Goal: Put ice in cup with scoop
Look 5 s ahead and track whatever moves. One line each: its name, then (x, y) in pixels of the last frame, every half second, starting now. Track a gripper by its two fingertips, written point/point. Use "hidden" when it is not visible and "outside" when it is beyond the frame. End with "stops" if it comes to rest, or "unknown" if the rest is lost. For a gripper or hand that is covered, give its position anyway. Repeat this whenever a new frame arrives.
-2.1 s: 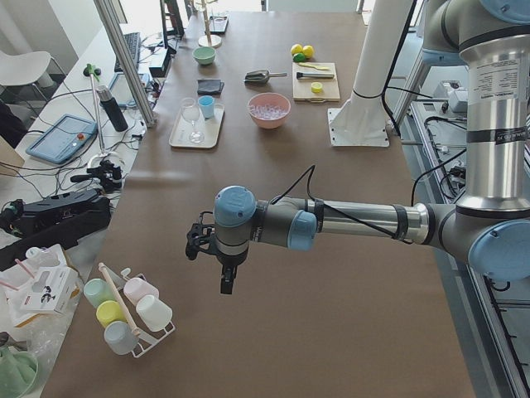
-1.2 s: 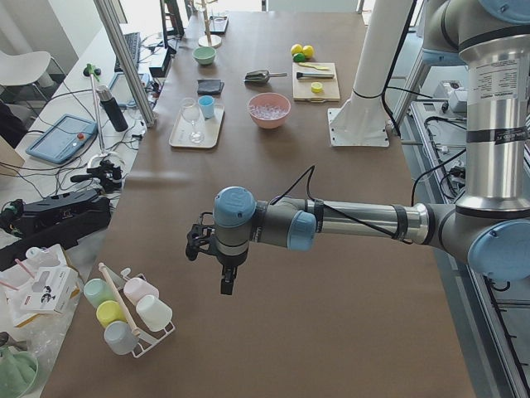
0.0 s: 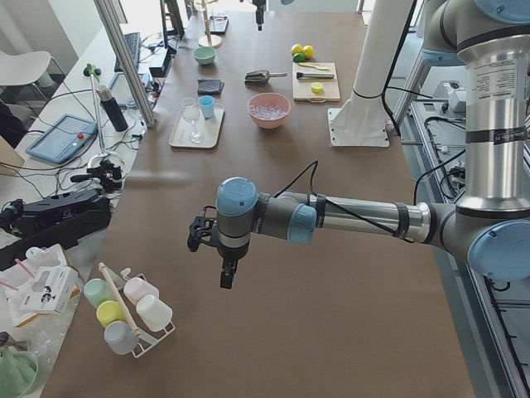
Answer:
metal scoop: (261, 76) (261, 76) (261, 76) (261, 76) (261, 76) (261, 76) (261, 76) (259, 74) (255, 67) (250, 61) (244, 55)
robot's left gripper: (227, 283)/(233, 254) (221, 254)/(232, 229) (221, 214)/(239, 196) (232, 177)/(253, 167) (242, 163)/(263, 156) (253, 144)/(274, 141) (266, 136)/(286, 134) (265, 137)/(285, 135) (255, 134)/(274, 133) stops
robot's right gripper: (261, 35)/(263, 29) (271, 60)/(274, 52) (278, 76)/(281, 67) (279, 81)/(281, 72) (280, 81)/(281, 74) (280, 81)/(281, 74) (280, 81)/(282, 75) (281, 80)/(281, 78) (279, 76)/(279, 74) (271, 62)/(271, 60) (265, 54)/(264, 52)

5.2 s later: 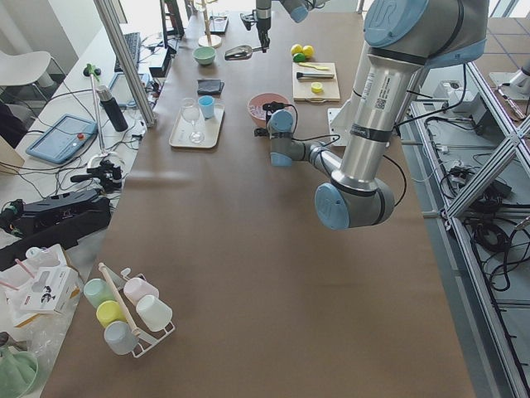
metal scoop: (242, 53) (245, 55) (247, 56) (251, 56) (255, 56) (269, 58) (274, 64) (276, 71) (278, 77) (281, 81) (278, 89)
robot's right gripper: (264, 53)/(263, 51) (266, 52)/(264, 50) (267, 47)/(264, 45) (265, 40)/(262, 39) (273, 39)/(270, 37) (286, 36)/(283, 34) (290, 41)/(286, 39) (292, 47)/(288, 45) (294, 53)/(290, 51) (296, 60)/(292, 58) (294, 65)/(290, 63)

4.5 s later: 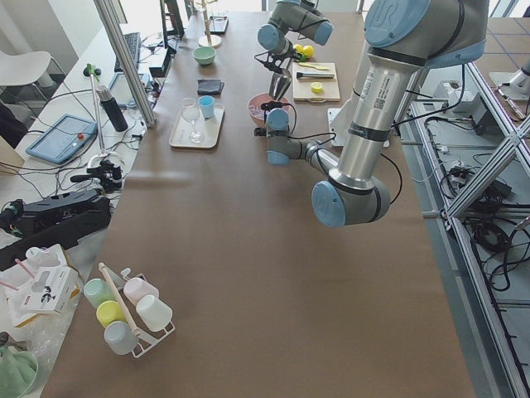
metal scoop: (281, 81) (278, 89) (276, 93) (275, 95) (273, 97) (273, 97) (274, 96) stops
robot's right gripper: (296, 60)/(292, 58) (294, 65)/(290, 63) (291, 70)/(288, 68) (289, 76)/(285, 74) (288, 79)/(284, 77) (287, 80)/(284, 78) stops

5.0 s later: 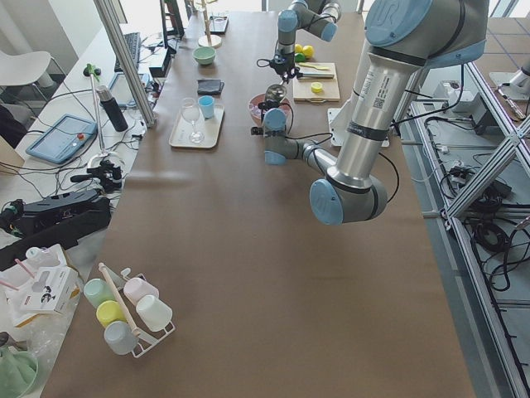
metal scoop: (277, 93) (277, 85) (267, 80) (253, 77) (242, 78) (233, 81) (225, 85) stops
clear ice cubes: (273, 97) (273, 90) (262, 85) (246, 81) (234, 81) (225, 85) (217, 88) (215, 89) (213, 90) (212, 91) hidden
robot's right gripper: (287, 82)/(284, 81) (289, 76)/(285, 75) (282, 71)/(279, 70) (274, 71)/(272, 69) (263, 75)/(262, 73) (251, 79)/(250, 78) (251, 78)/(251, 76) (247, 74)/(247, 72) stops

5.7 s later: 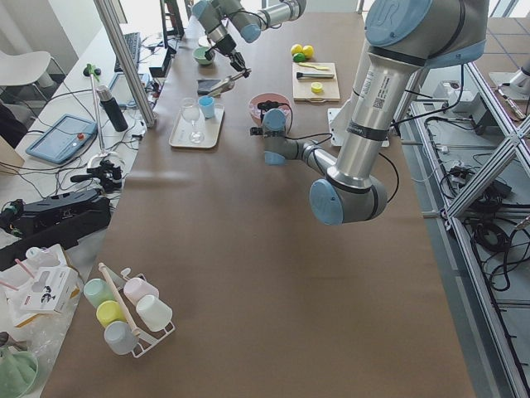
metal scoop: (224, 85) (227, 76) (230, 67) (237, 62) (246, 60) (255, 57) (257, 61) (256, 67) (256, 72) (257, 74) (259, 76)
robot's left gripper: (255, 133)/(274, 132) (255, 133)/(274, 132) (254, 133)/(273, 132) (254, 133)/(272, 131) (253, 131)/(271, 130) (251, 130)/(270, 129) (245, 131)/(263, 130) (241, 132)/(261, 130) (237, 134)/(257, 132) (230, 140)/(250, 137) (217, 154)/(237, 149)
robot's right gripper: (248, 76)/(248, 74) (248, 74)/(249, 73) (255, 63)/(255, 62) (256, 53)/(256, 51) (262, 48)/(262, 46) (278, 53)/(278, 51) (282, 61)/(281, 59) (277, 71)/(277, 69) (278, 76)/(278, 74) stops

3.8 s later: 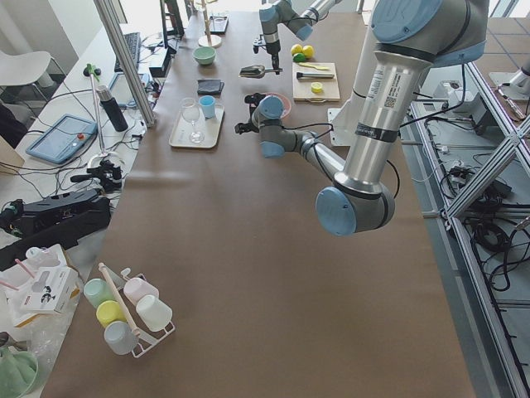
robot's left gripper: (239, 132)/(258, 131) (233, 137)/(253, 135) (221, 149)/(242, 145) (210, 170)/(232, 162) (208, 200)/(227, 186) (216, 242)/(230, 218) (235, 276)/(239, 245) (246, 282)/(247, 250) stops
robot's right gripper: (277, 75)/(277, 73) (279, 77)/(279, 75) (280, 78)/(280, 76) (279, 80)/(279, 76) (280, 81)/(280, 72) (277, 78)/(277, 70) (266, 63)/(266, 55) (261, 41)/(259, 33) (263, 18)/(260, 11) (267, 10)/(266, 2) (271, 9)/(270, 3)

